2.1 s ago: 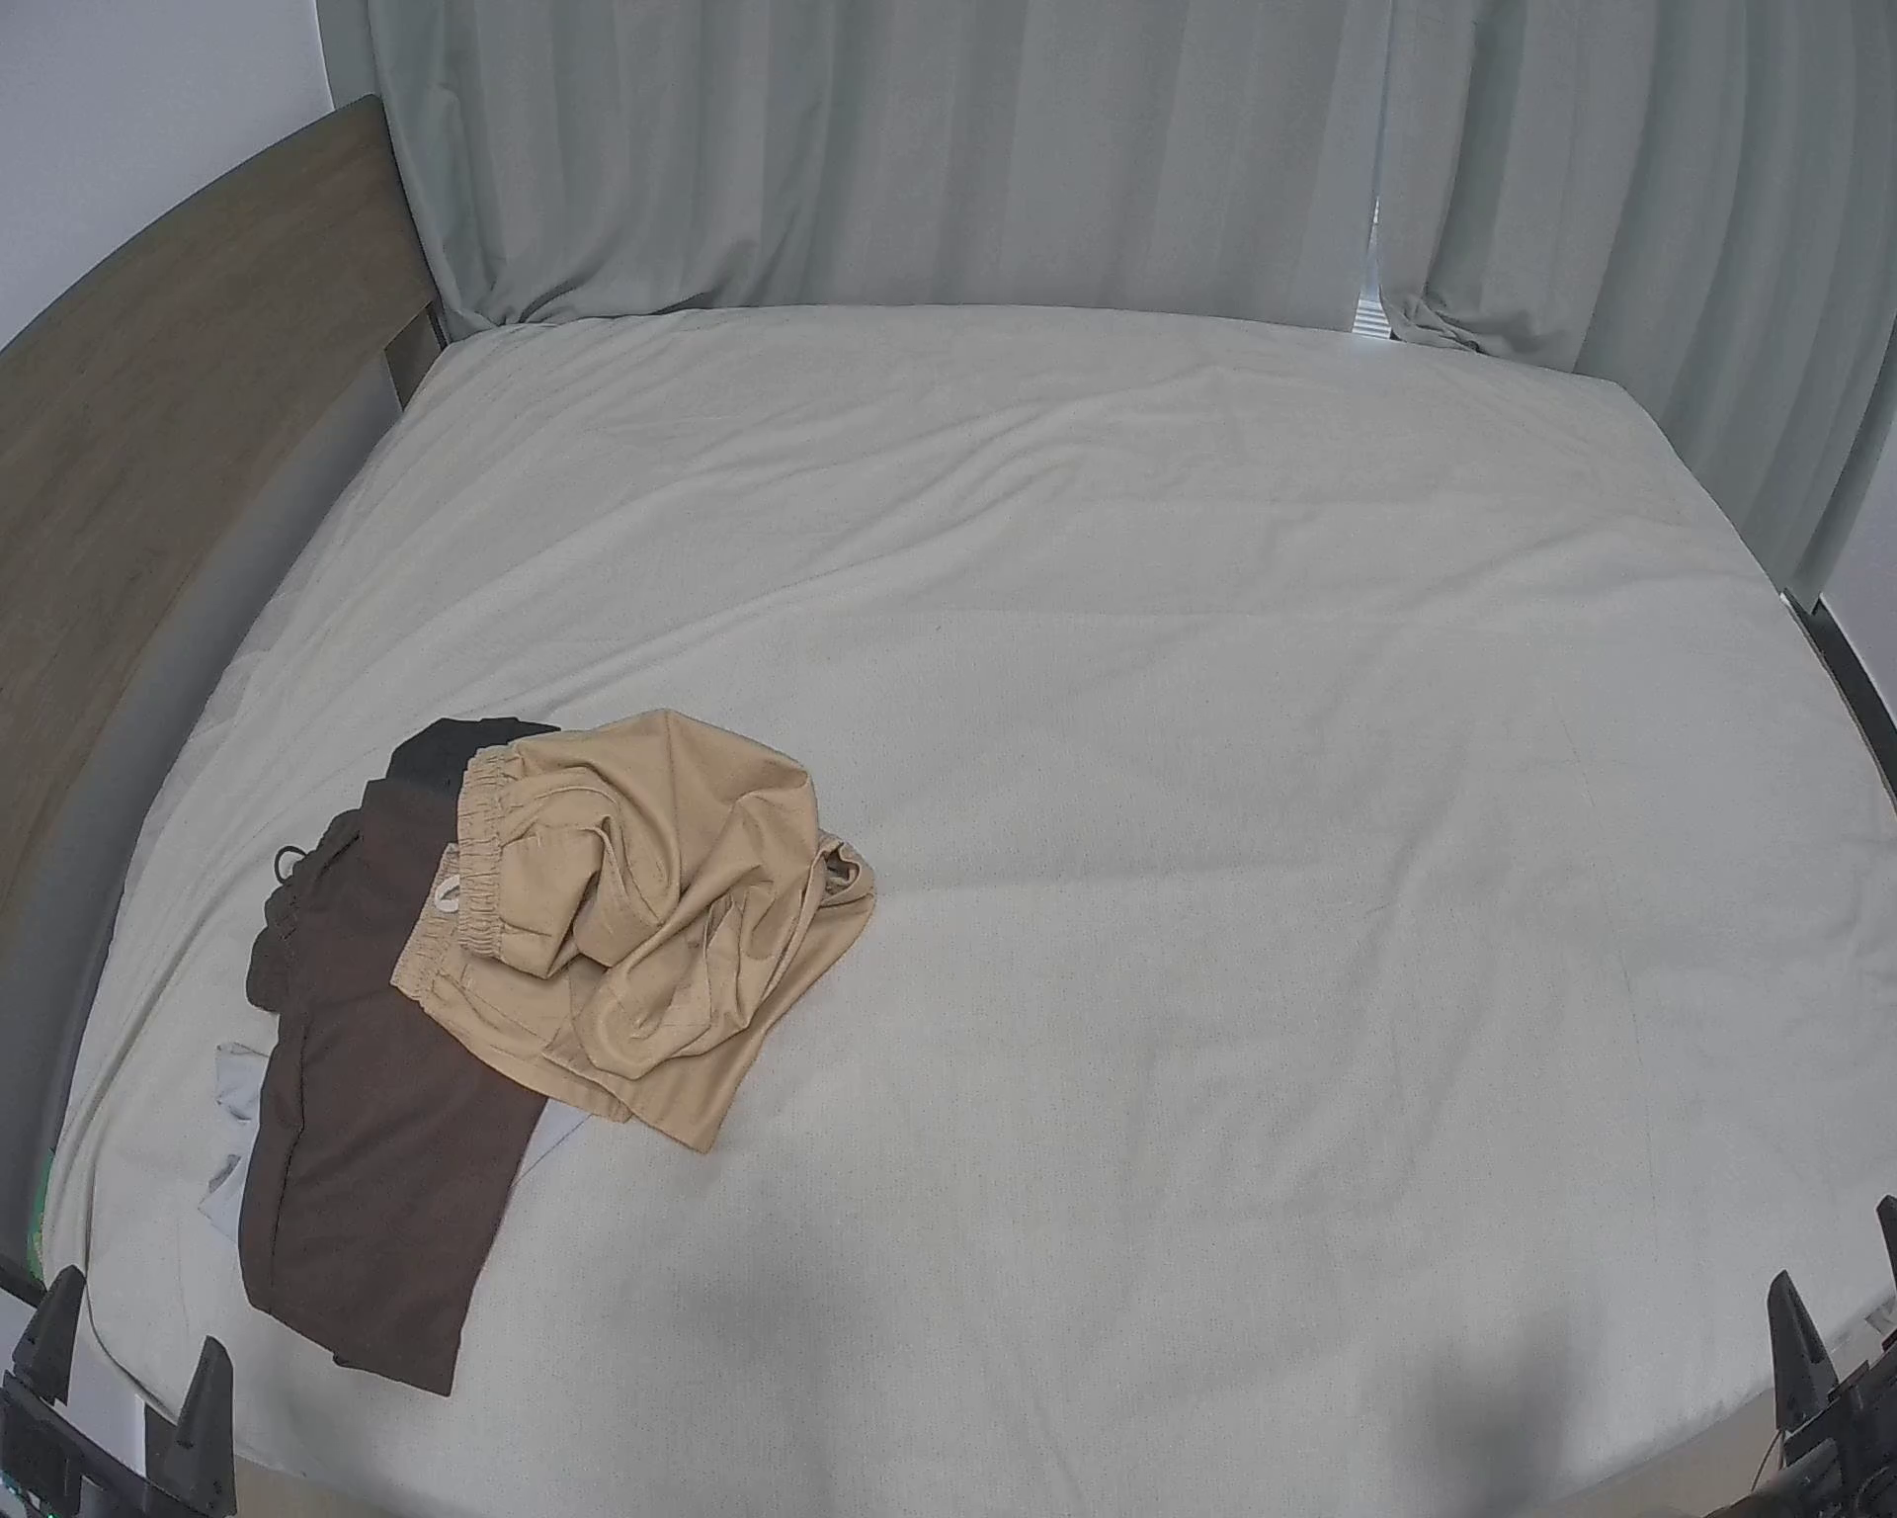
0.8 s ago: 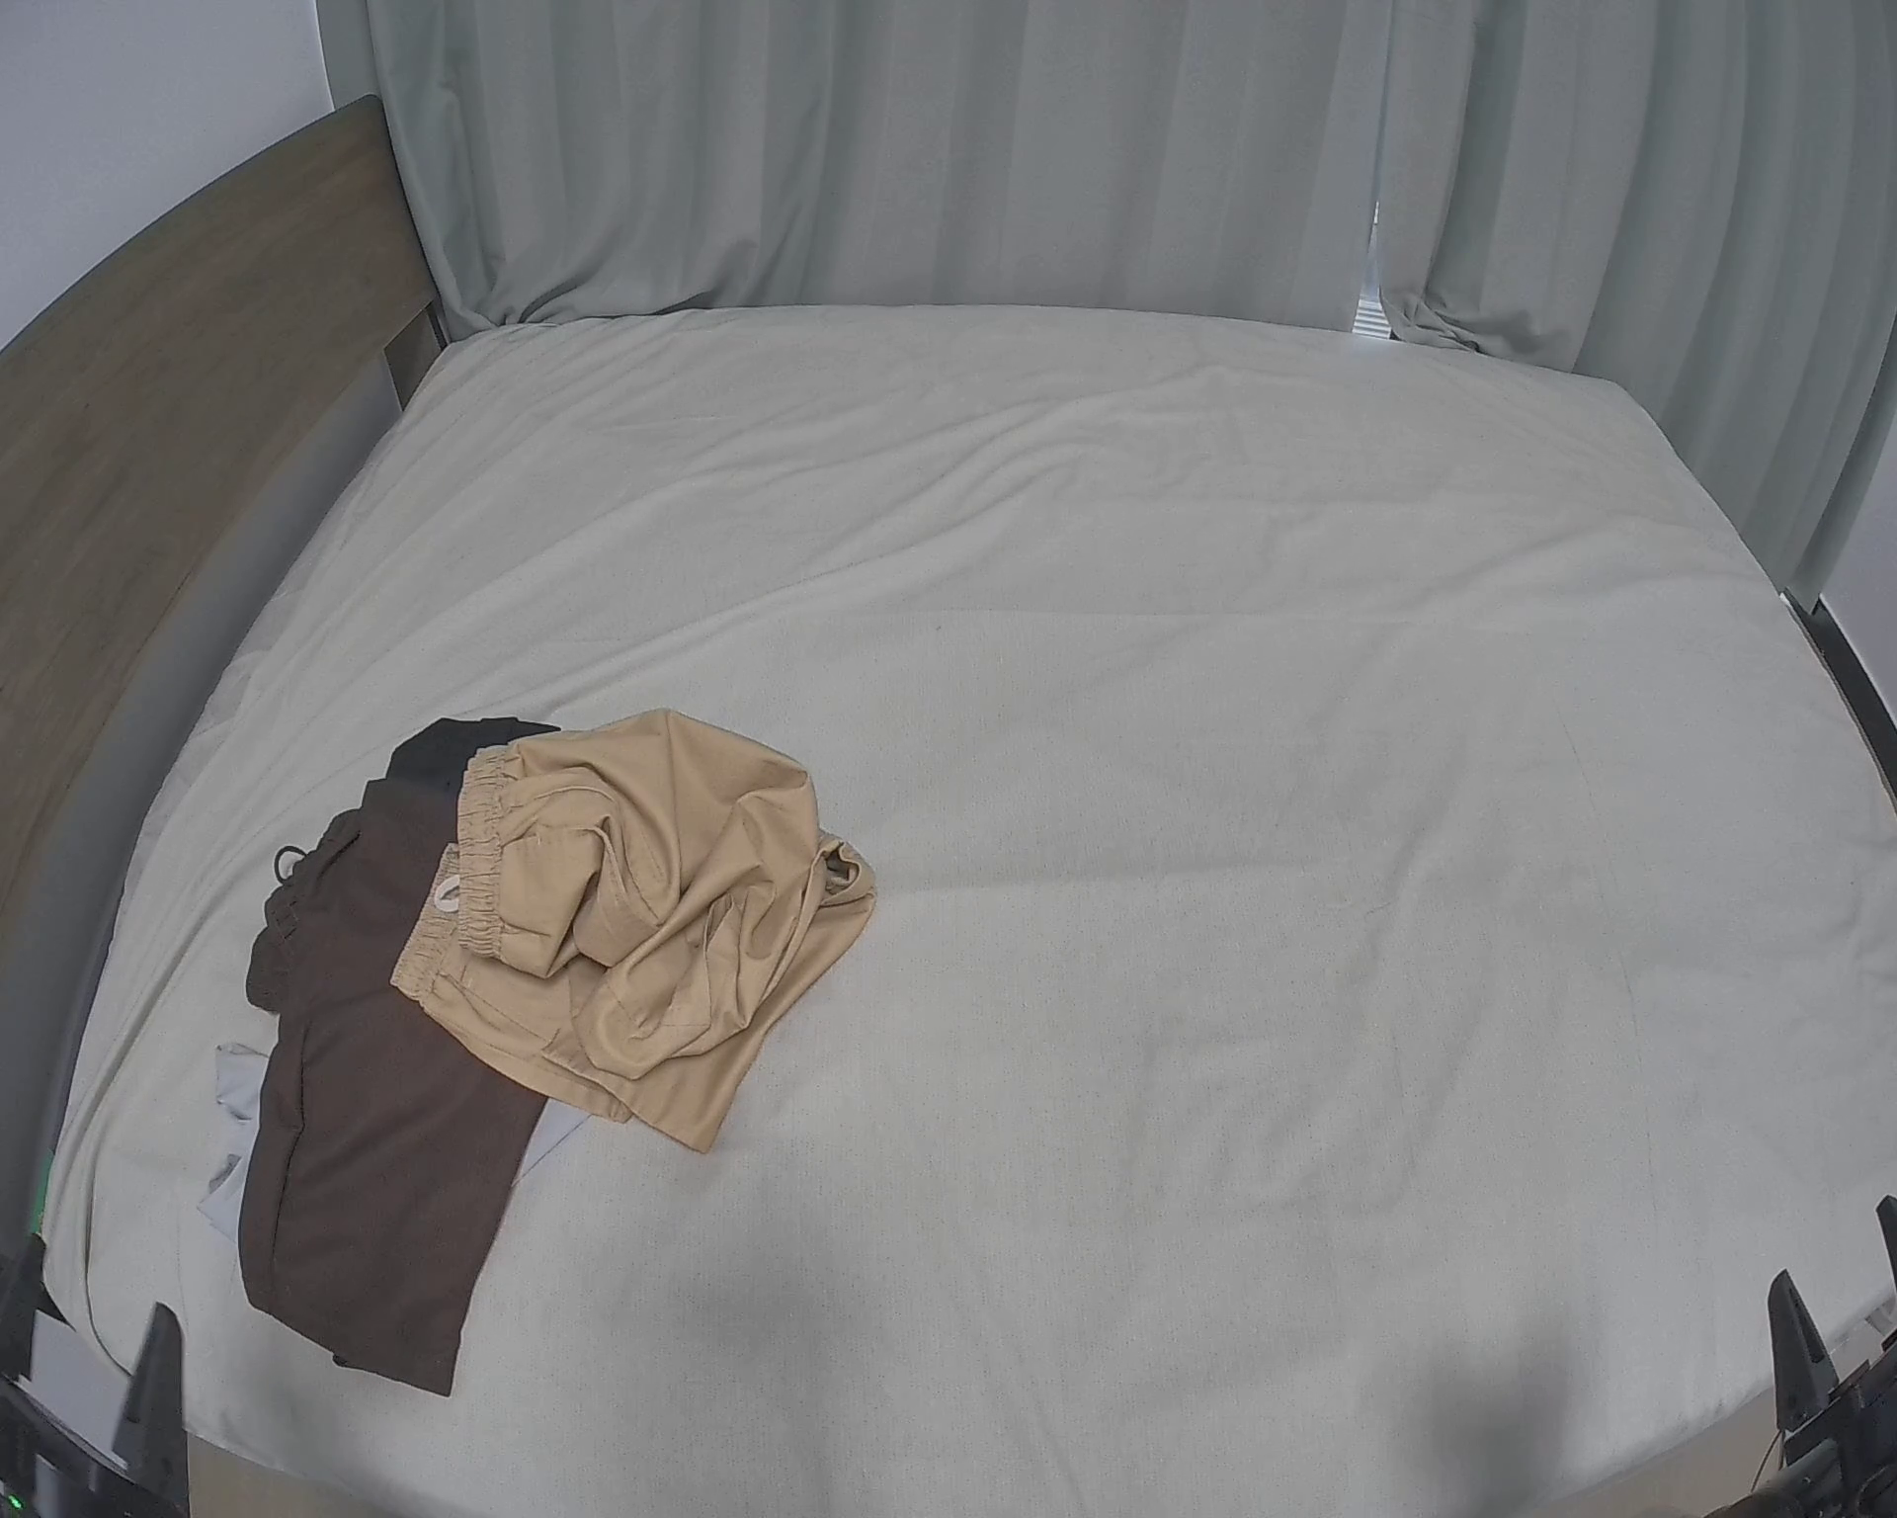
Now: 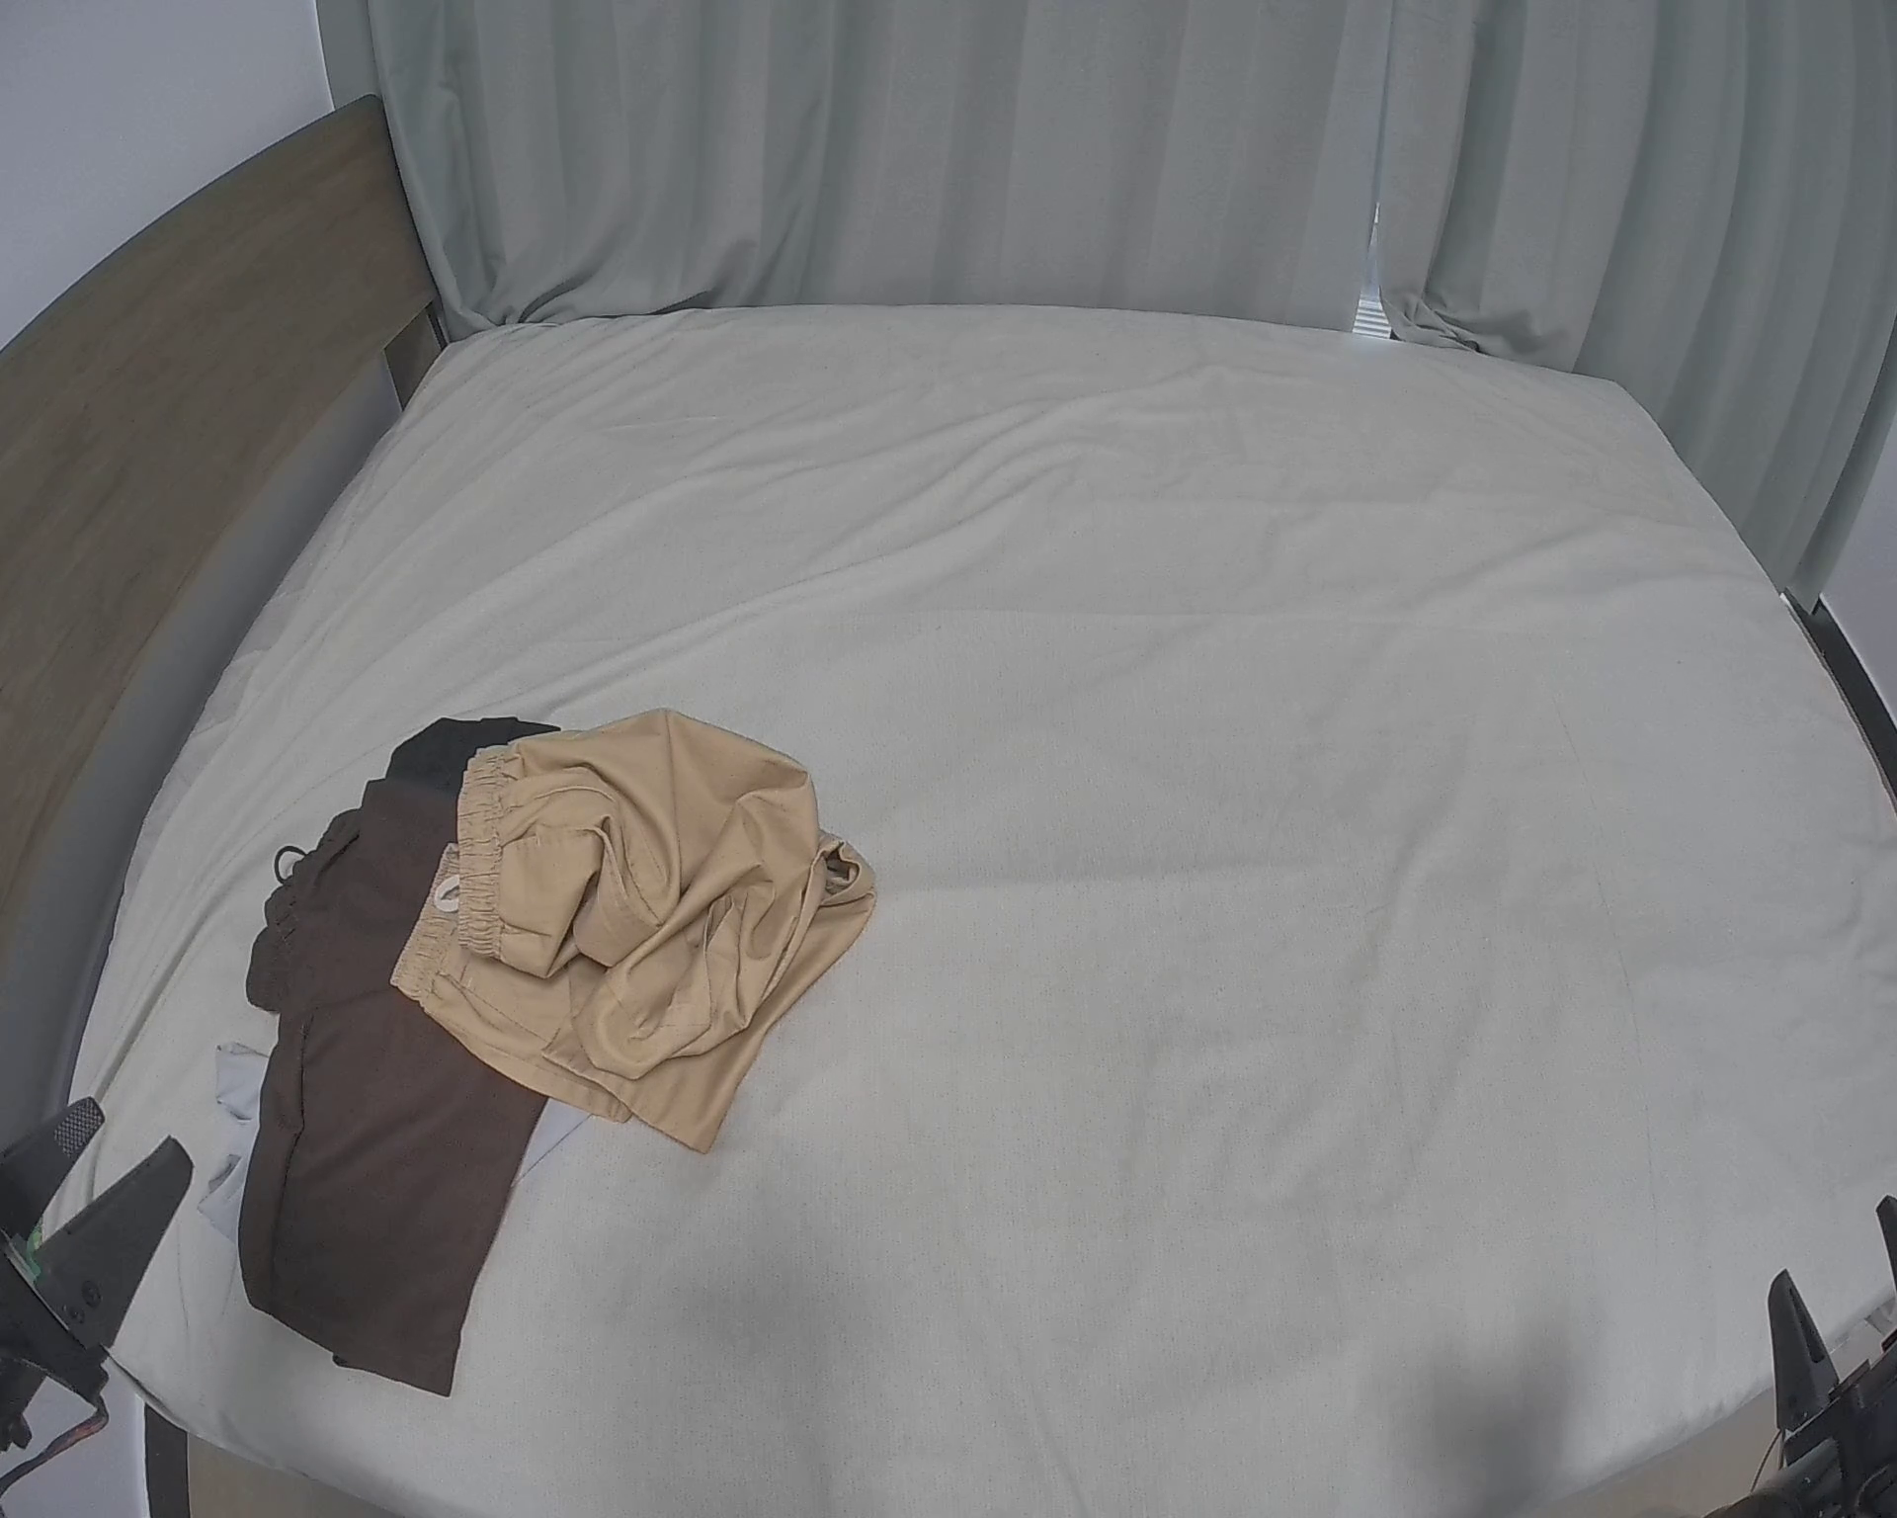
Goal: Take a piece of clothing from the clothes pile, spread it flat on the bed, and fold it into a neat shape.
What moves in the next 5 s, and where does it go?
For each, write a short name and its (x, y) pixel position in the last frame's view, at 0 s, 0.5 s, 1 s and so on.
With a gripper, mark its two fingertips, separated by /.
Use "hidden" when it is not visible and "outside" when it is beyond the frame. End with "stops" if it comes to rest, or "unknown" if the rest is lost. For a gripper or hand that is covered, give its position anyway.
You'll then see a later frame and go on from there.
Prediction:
robot's left gripper: (90, 1101)/(170, 1147) (168, 1093)/(245, 1135) (163, 1001)/(240, 1009) (226, 962)/(296, 945) (262, 899)/(321, 863) (297, 860)/(354, 821) (347, 839)/(404, 798) (402, 834)/(461, 795) (426, 837)/(486, 801) (459, 832)/(520, 799) (501, 837)/(564, 807)

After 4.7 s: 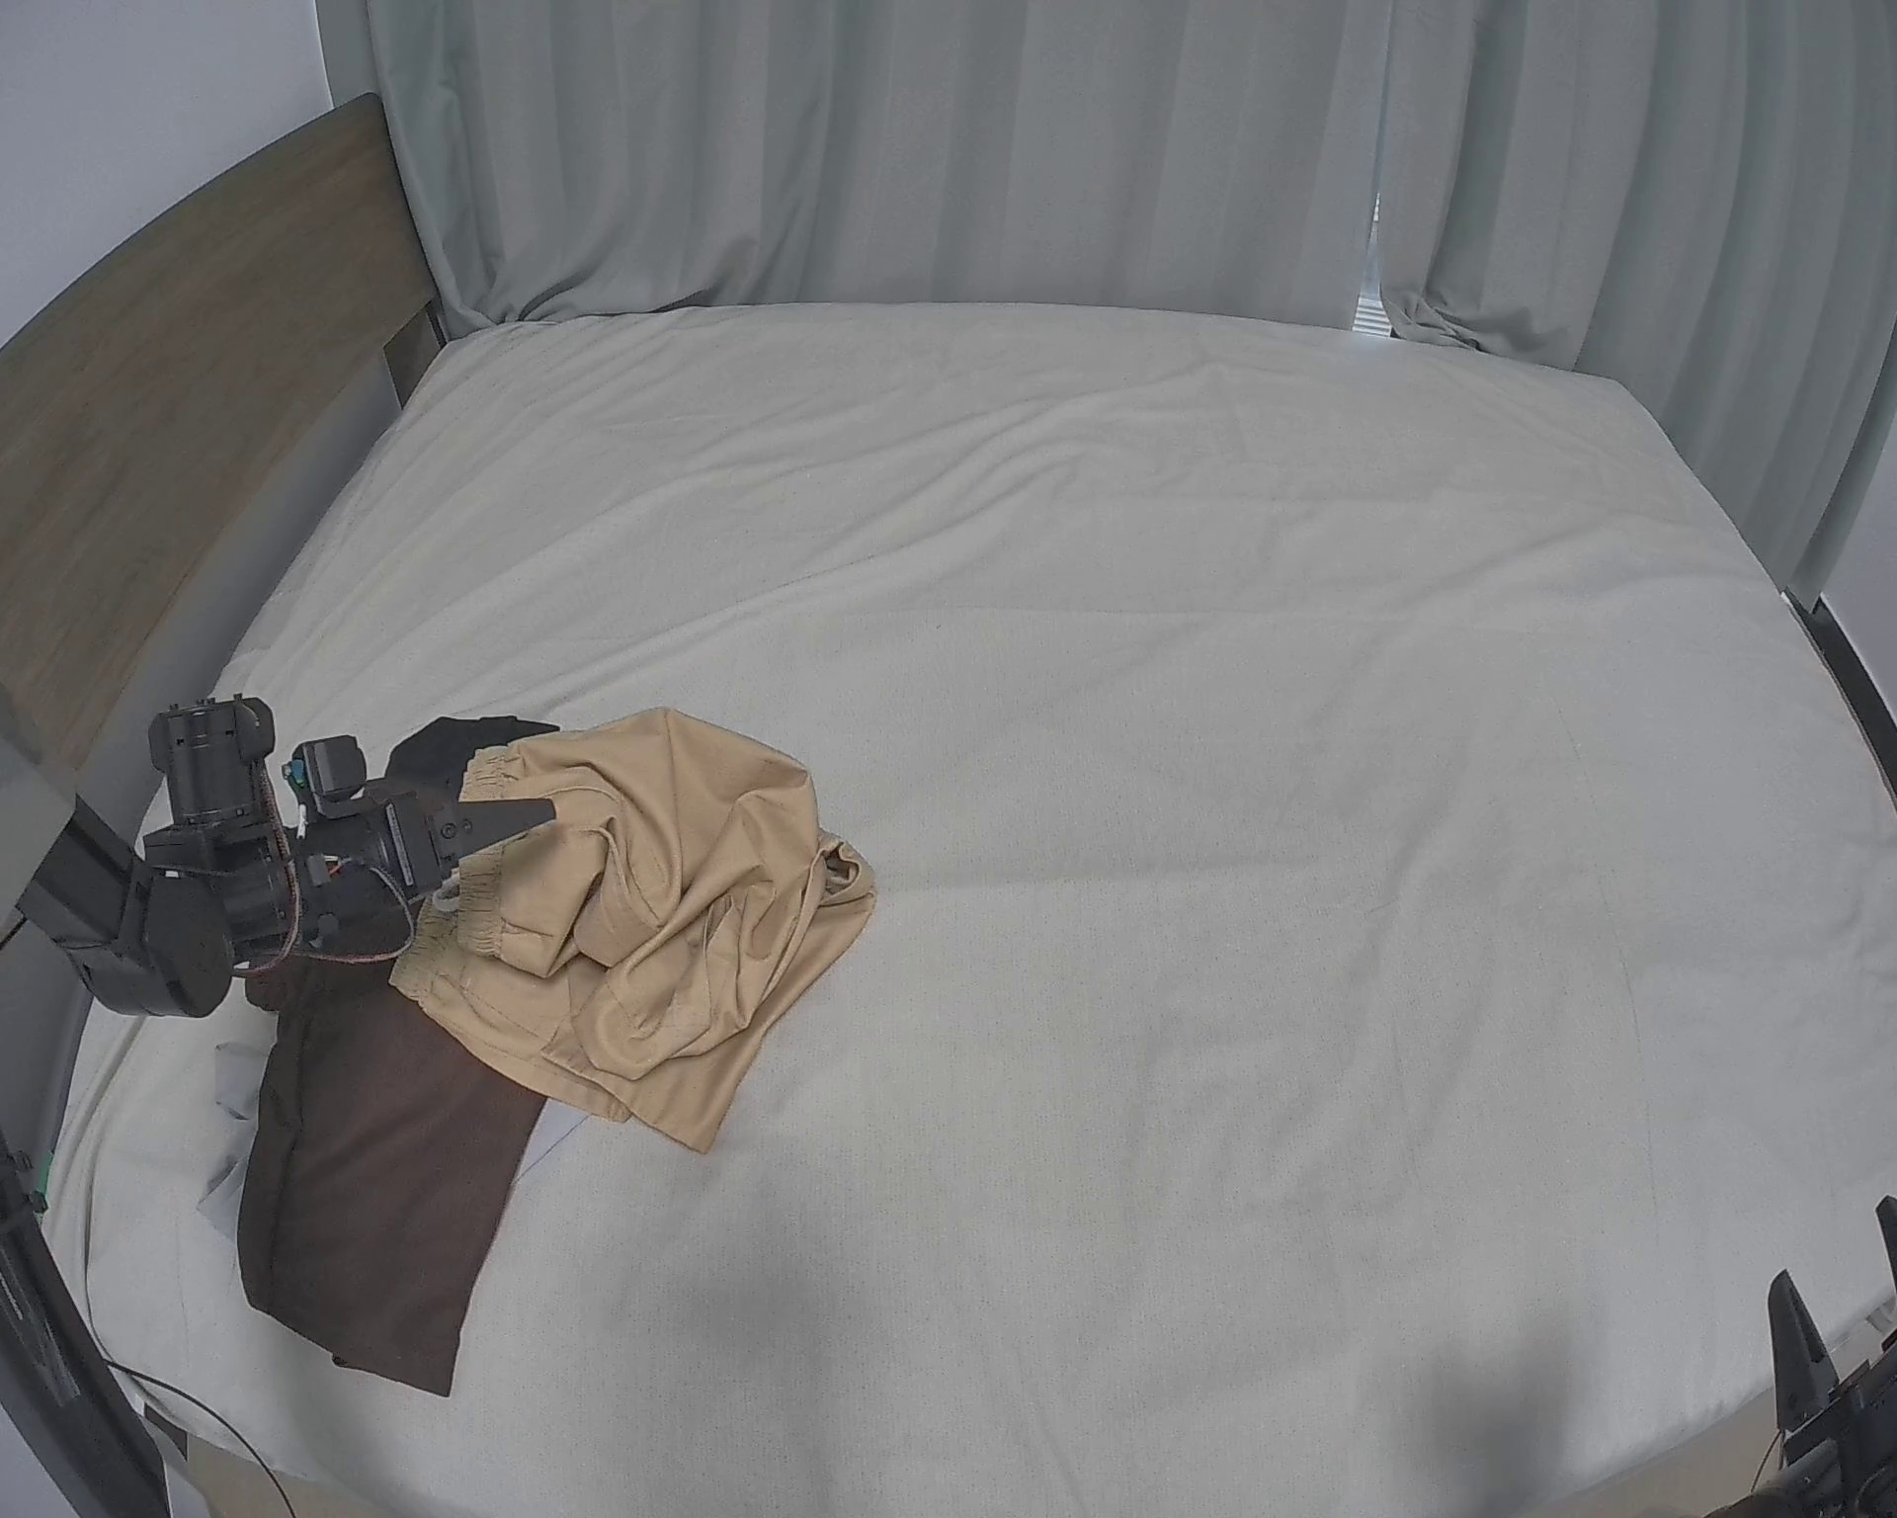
tan drawstring shorts: (634, 919) (634, 919) (635, 919) (638, 919) (640, 919) (642, 920) (649, 924) (668, 935) (697, 951) (760, 961) (871, 964)
robot's left gripper: (481, 839)/(543, 807) (508, 826)/(571, 798) (547, 820)/(612, 801) (572, 828)/(601, 817) (578, 821)/(581, 819) (580, 800)/(583, 798) (587, 792)/(591, 790) (643, 852)/(648, 850) (682, 780)/(687, 774) (730, 710)/(733, 701) (916, 617)/(919, 604)

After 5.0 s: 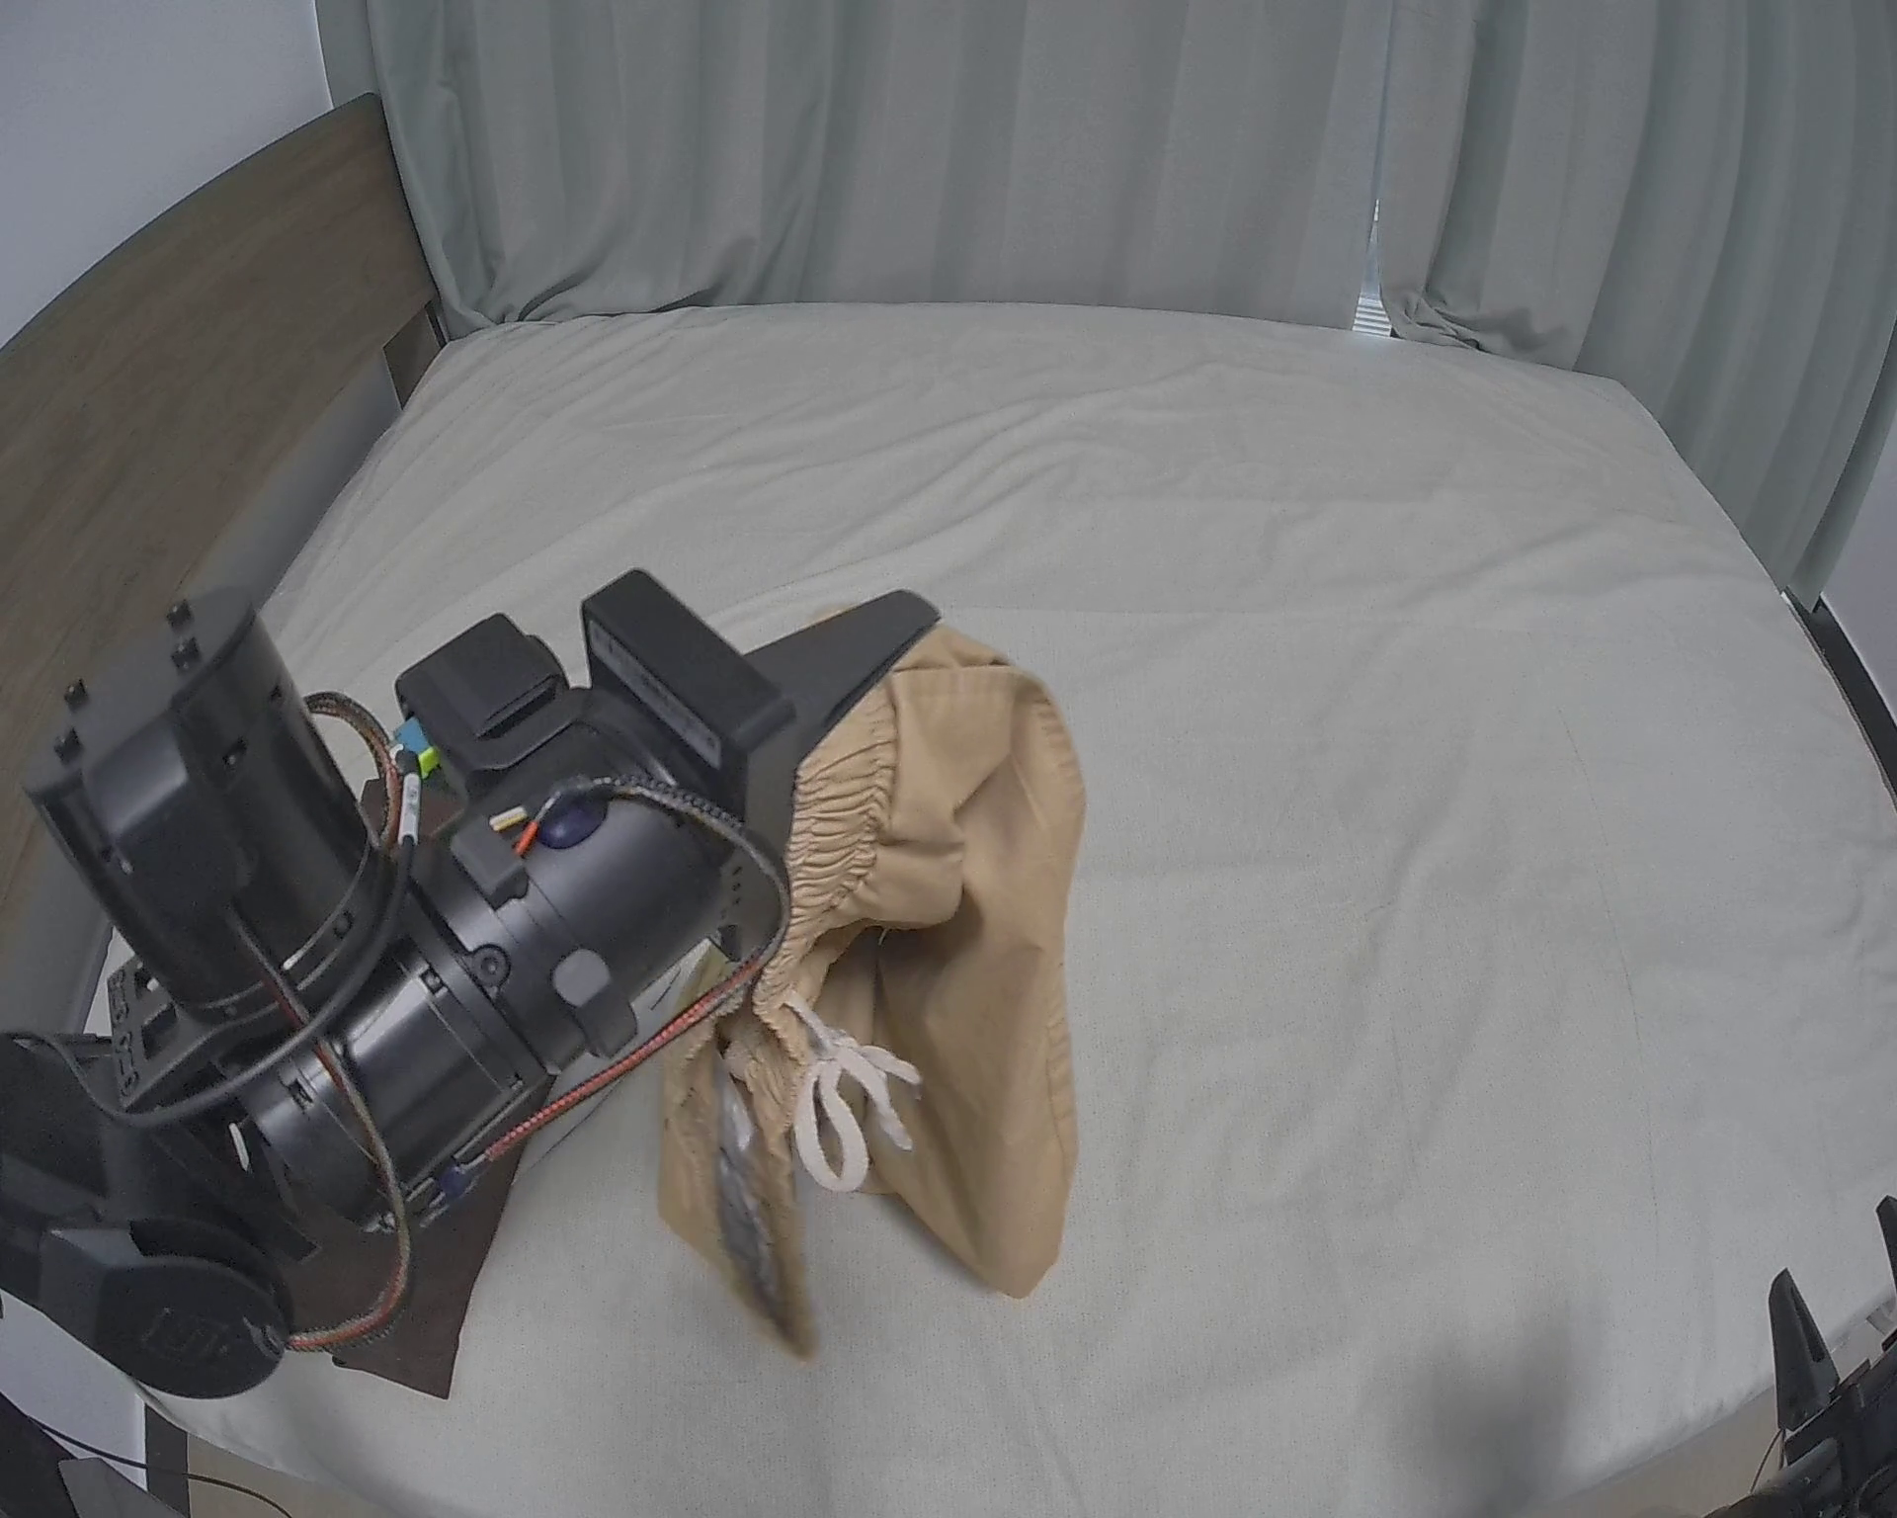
tan drawstring shorts: (871, 964) (975, 978) (1078, 1020) (1208, 1012) (1303, 998) (1212, 1019) (1154, 1061) (1086, 1085) (1020, 1103) (980, 1119) (963, 1124)
robot's left gripper: (916, 617)/(919, 604) (1083, 608)/(1088, 594) (1288, 678)/(1296, 666) (1523, 609)/(1531, 596) (1572, 395)/(1577, 378) (1318, 632)/(1324, 619) (1143, 831)/(1150, 824) (919, 875)/(926, 872) (795, 864)/(801, 861) (721, 926)/(728, 925) (659, 928)/(665, 926)

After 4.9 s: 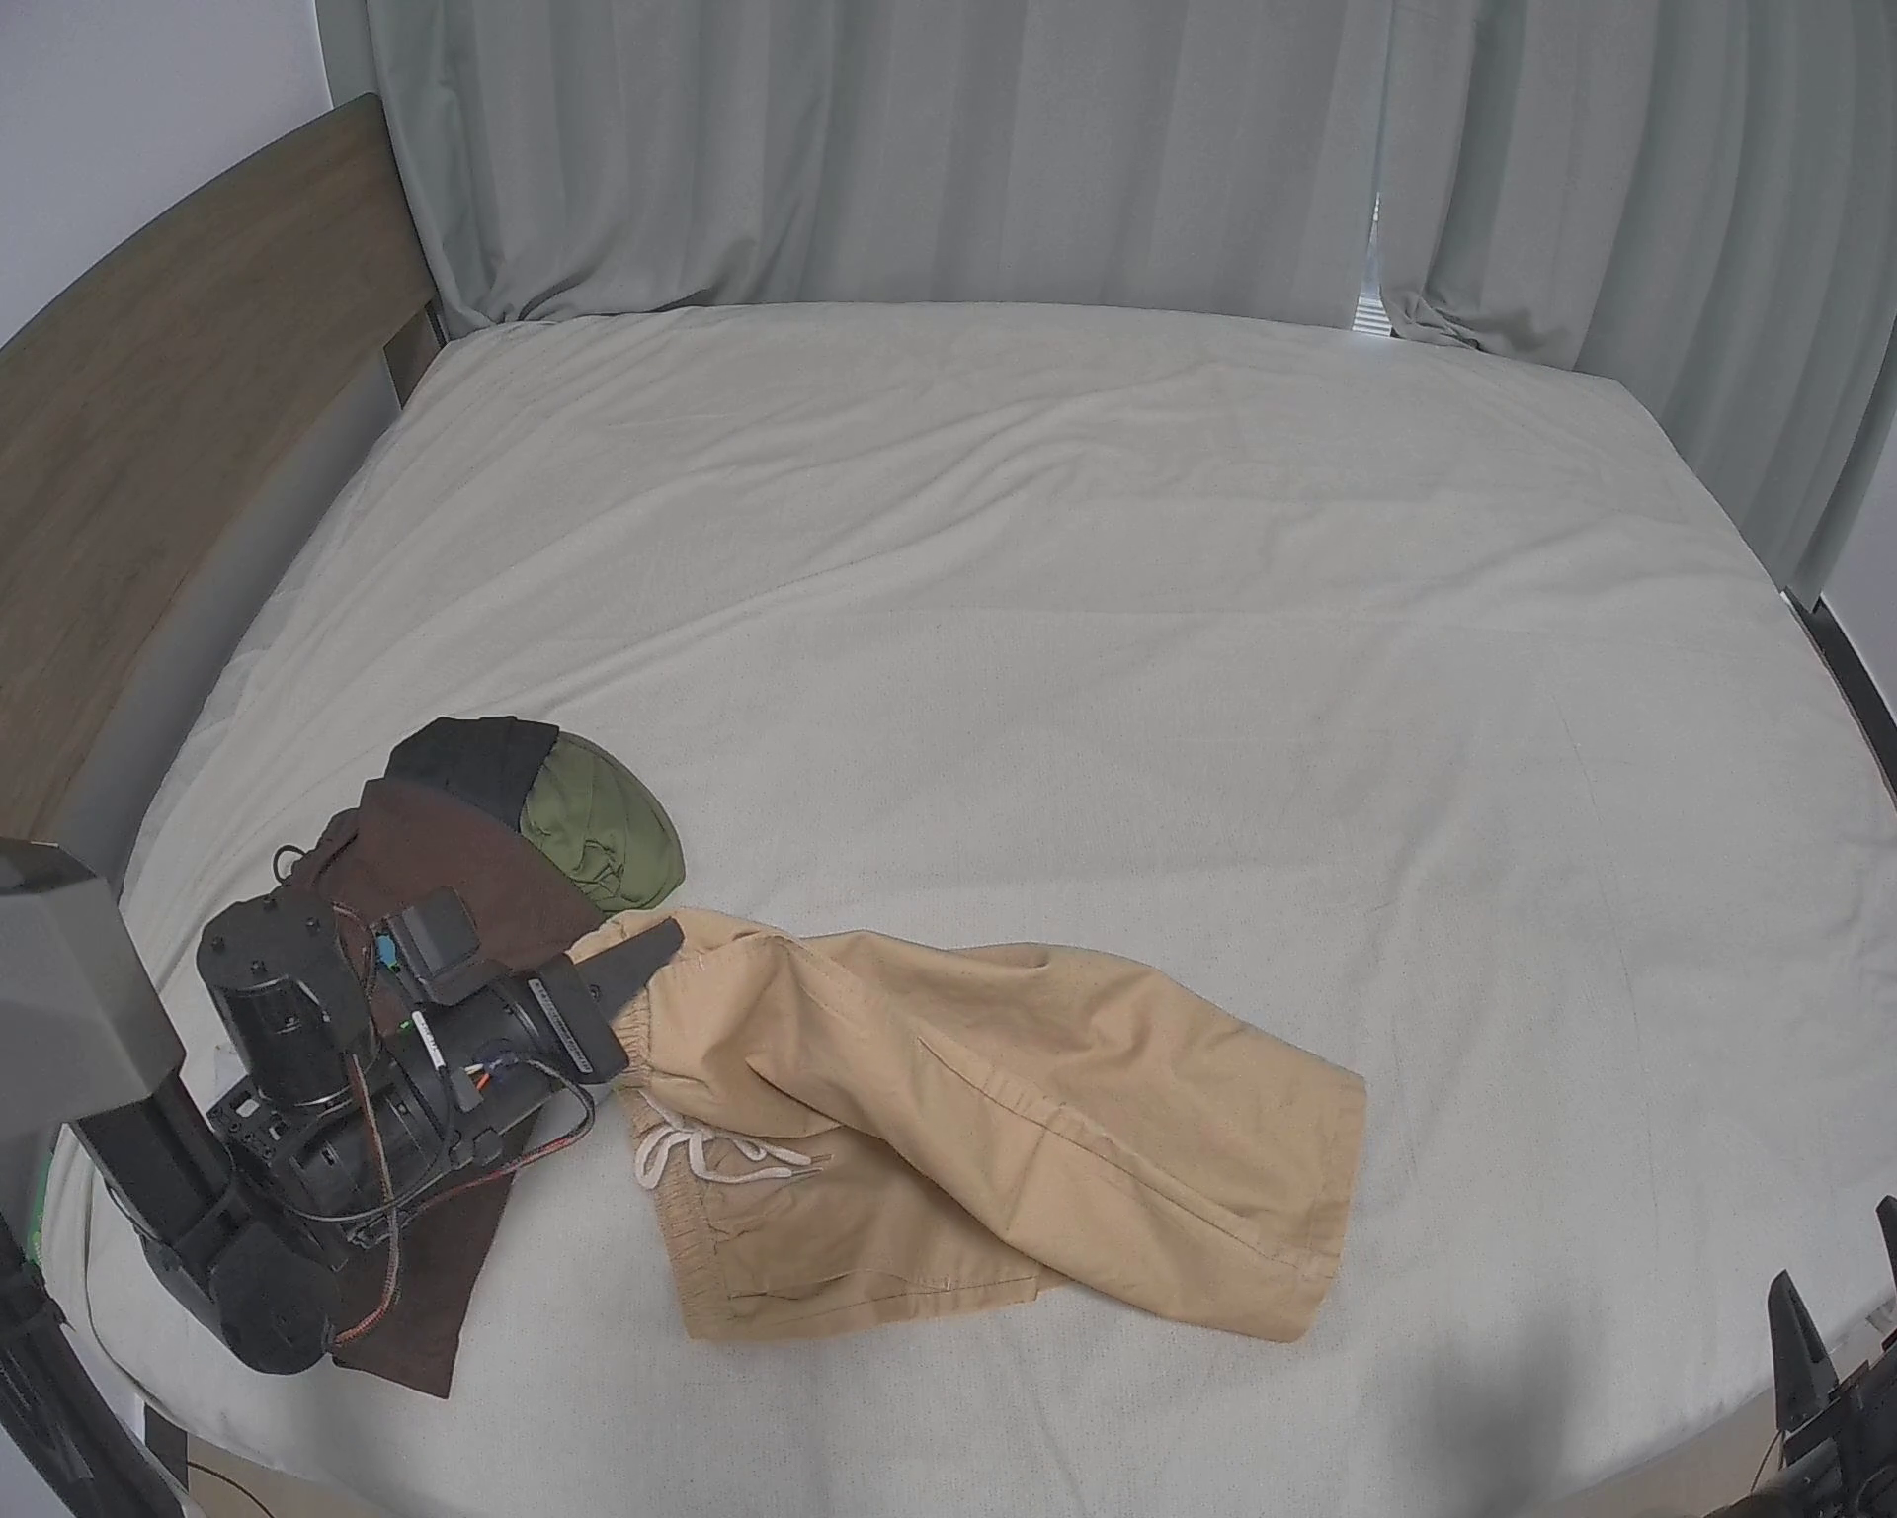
robot's right gripper: (1788, 1266)/(1888, 1196) (1788, 1266)/(1886, 1197) (1877, 1180)/outside outside (1861, 951)/(1868, 901) (1681, 814)/(1706, 789) (1531, 859)/(1581, 833) (1430, 899)/(1493, 882) (1362, 1014)/(1429, 1004) (1334, 1150)/(1408, 1131) (1294, 1216)/(1373, 1195)

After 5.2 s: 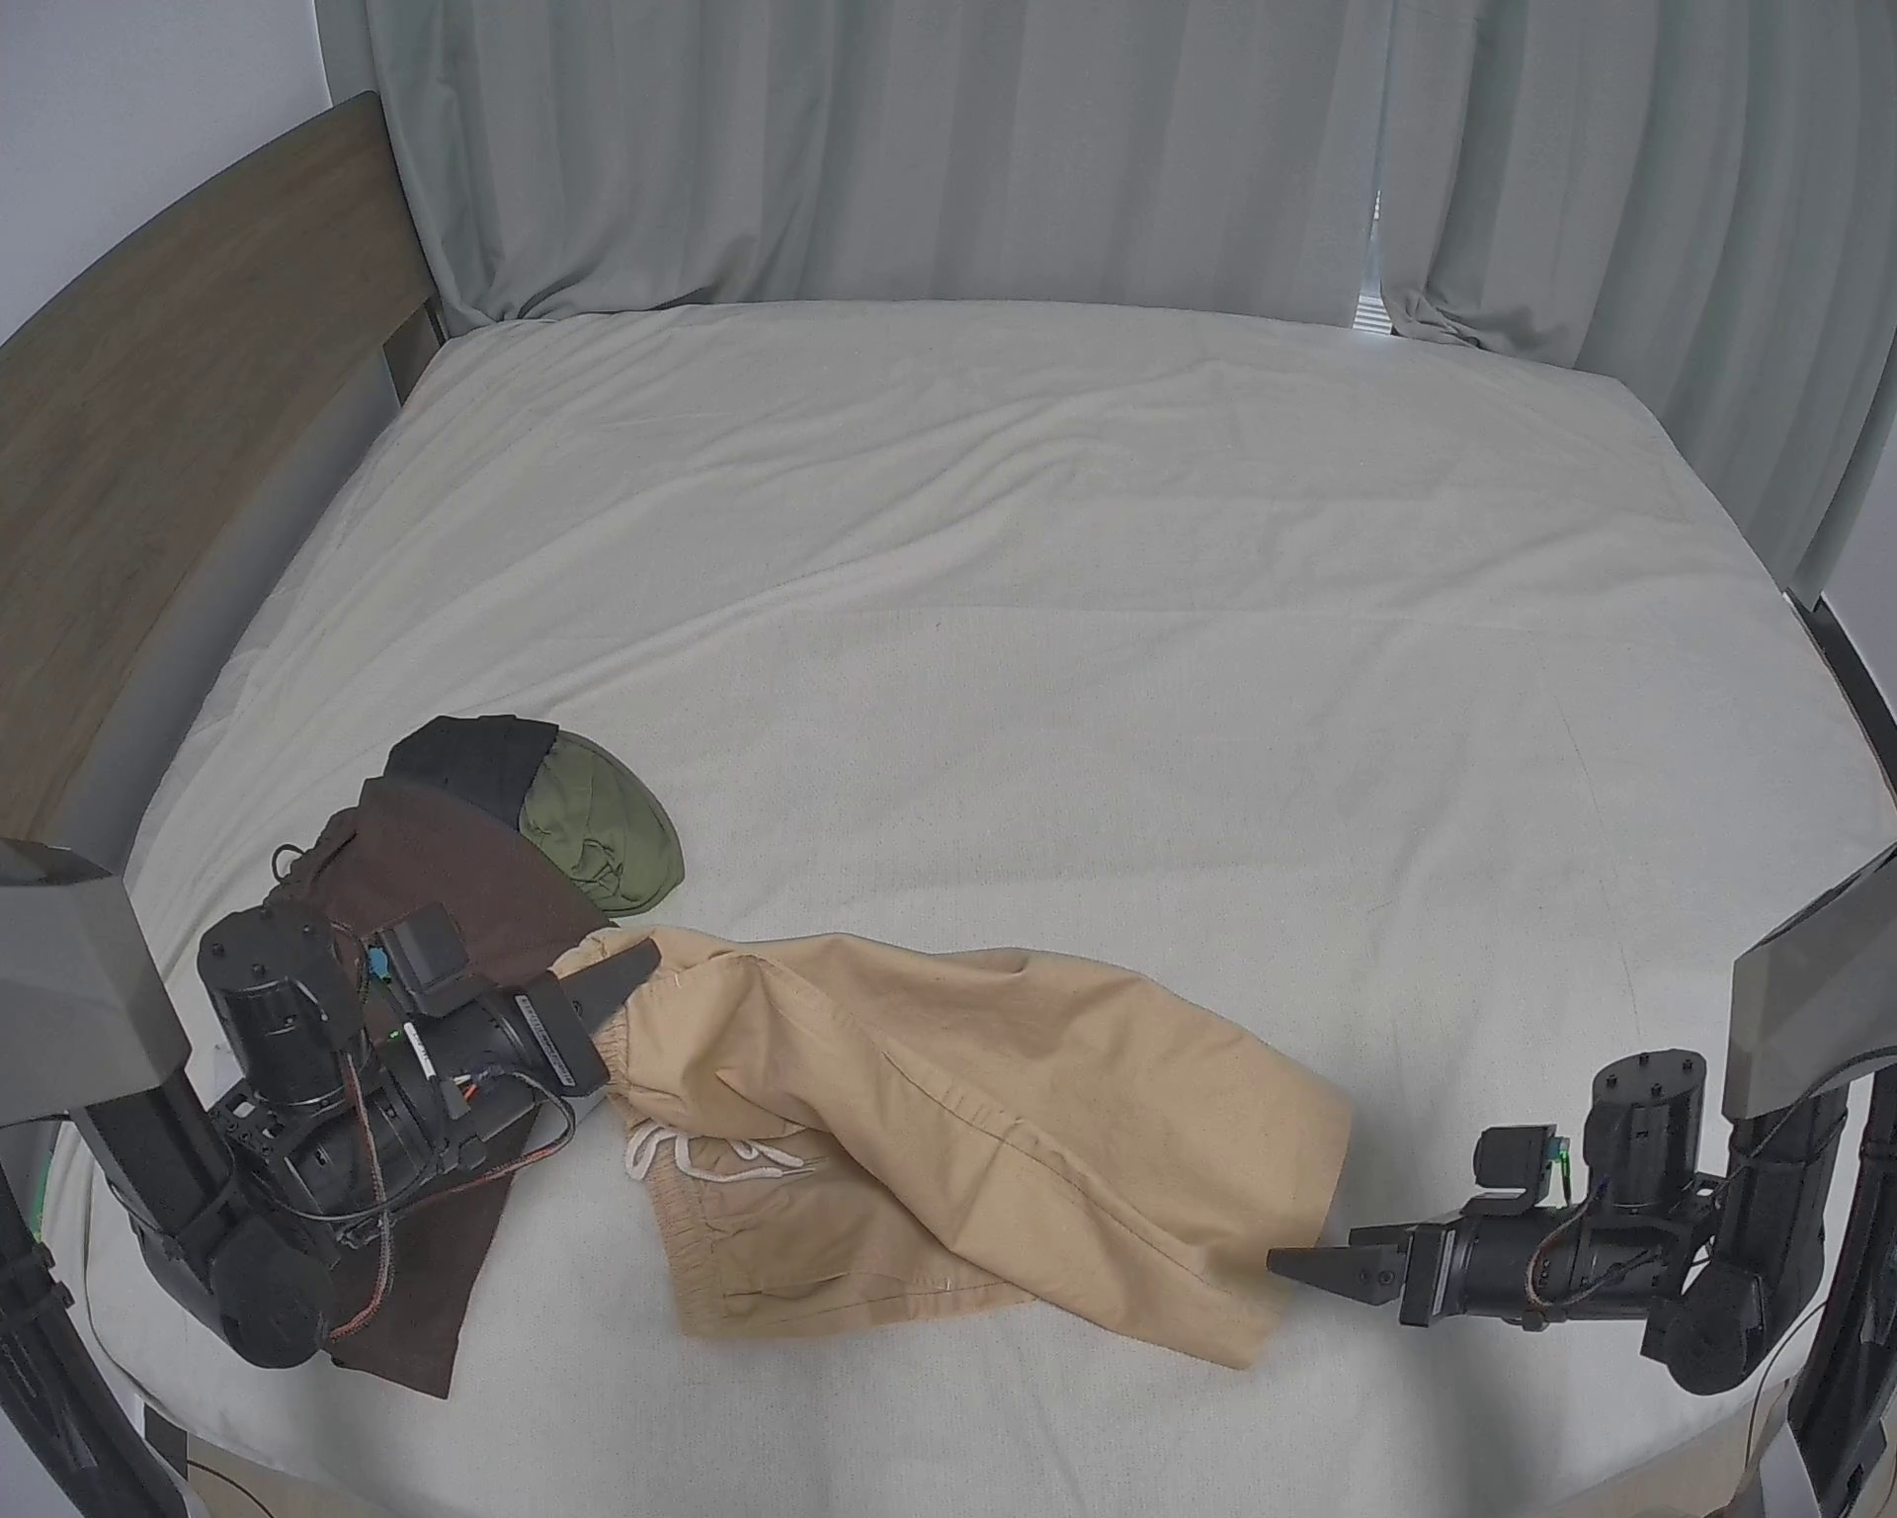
tan drawstring shorts: (952, 1133) (952, 1133) (949, 1133) (945, 1130) (919, 1121) (913, 1127) (913, 1127) (913, 1127) (911, 1124) (910, 1117) (907, 1100)
robot's left gripper: (645, 949)/(651, 948) (645, 951)/(651, 949) (635, 944)/(641, 943) (637, 948)/(644, 947) (626, 961)/(632, 960) (608, 968)/(613, 967) (608, 966)/(613, 965) (606, 961)/(611, 960) (608, 961)/(613, 959) (606, 951)/(611, 950) (596, 908)/(601, 906)
robot's right gripper: (1277, 1248)/(1357, 1226) (1225, 1300)/(1309, 1276) (1182, 1307)/(1265, 1289) (1218, 1285)/(1226, 1283) (1286, 1080)/(1289, 1081) (1277, 1078)/(1281, 1079) (1210, 1094)/(1272, 1110) (1159, 1105)/(1223, 1118) (1165, 1089)/(1221, 1104) (1200, 1075)/(1203, 1076) (1223, 1024)/(1226, 1025)

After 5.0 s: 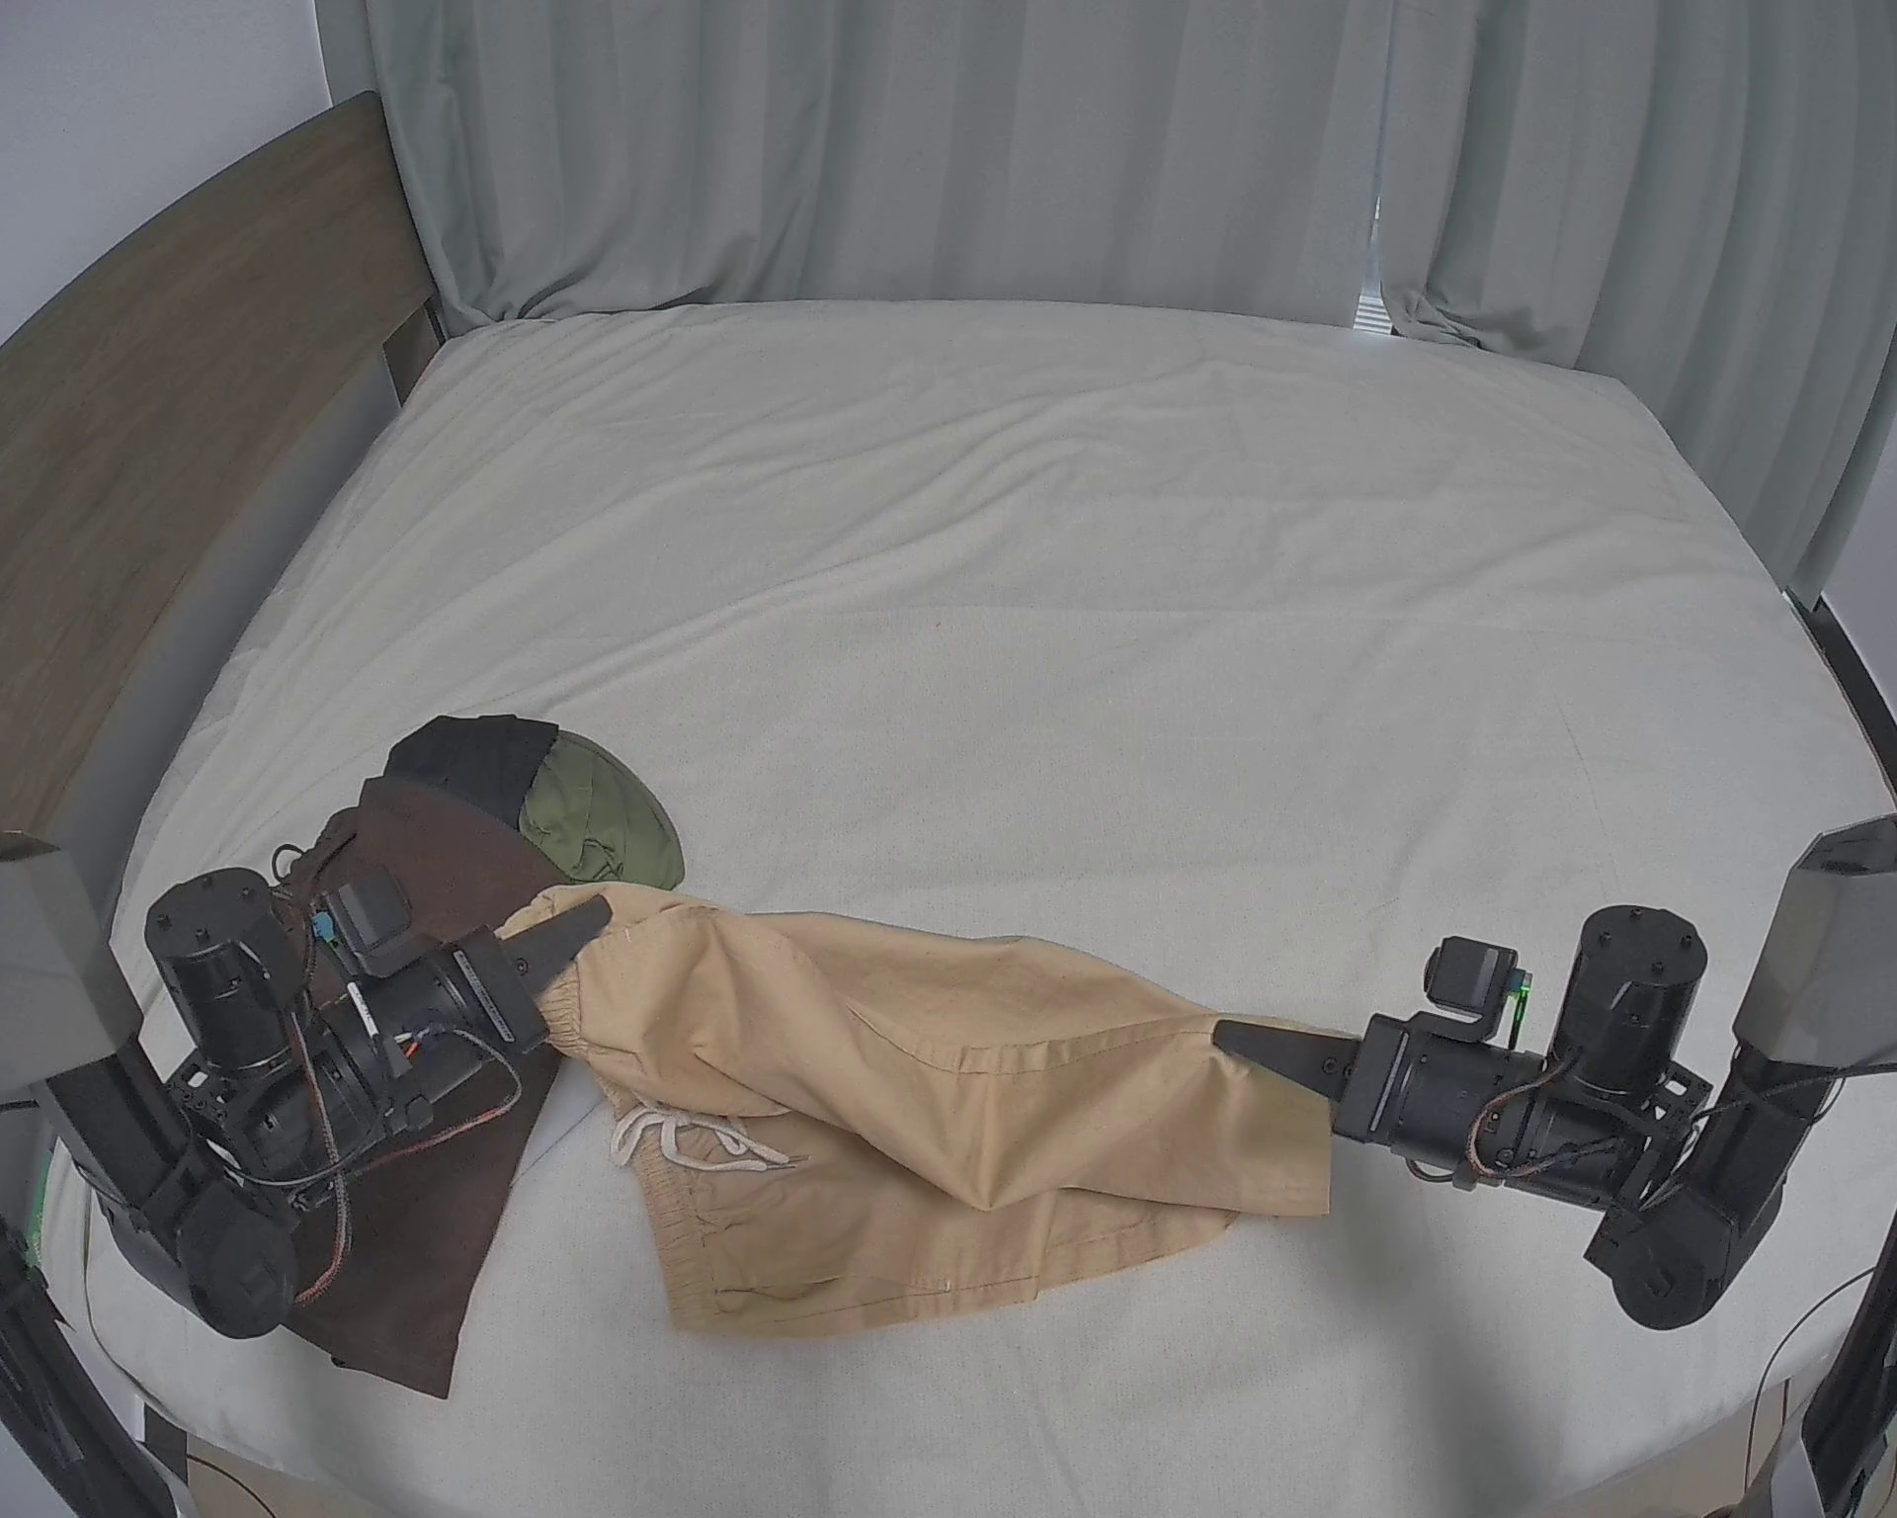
tan drawstring shorts: (907, 1100) (913, 1073) (913, 1055) (917, 1034) (922, 1017) (922, 996) (934, 975) (938, 973) (942, 970) (945, 955) (943, 935)
robot's left gripper: (596, 908)/(601, 906) (606, 867)/(611, 866) (600, 818)/(605, 816) (589, 781)/(593, 780) (566, 768)/(570, 767) (541, 759)/(545, 757) (537, 765)/(542, 764) (537, 786)/(542, 785) (531, 784)/(536, 783) (530, 780)/(535, 779) (553, 755)/(558, 754)
robot's right gripper: (1223, 1024)/(1226, 1025) (1253, 948)/(1256, 949) (1271, 912)/(1273, 913) (1296, 834)/(1298, 835) (1334, 780)/(1336, 782) (1359, 752)/(1361, 754) (1393, 721)/(1395, 723) (1411, 707)/(1413, 710) (1426, 699)/(1427, 702) (1428, 682)/(1430, 684) (1403, 644)/(1405, 646)

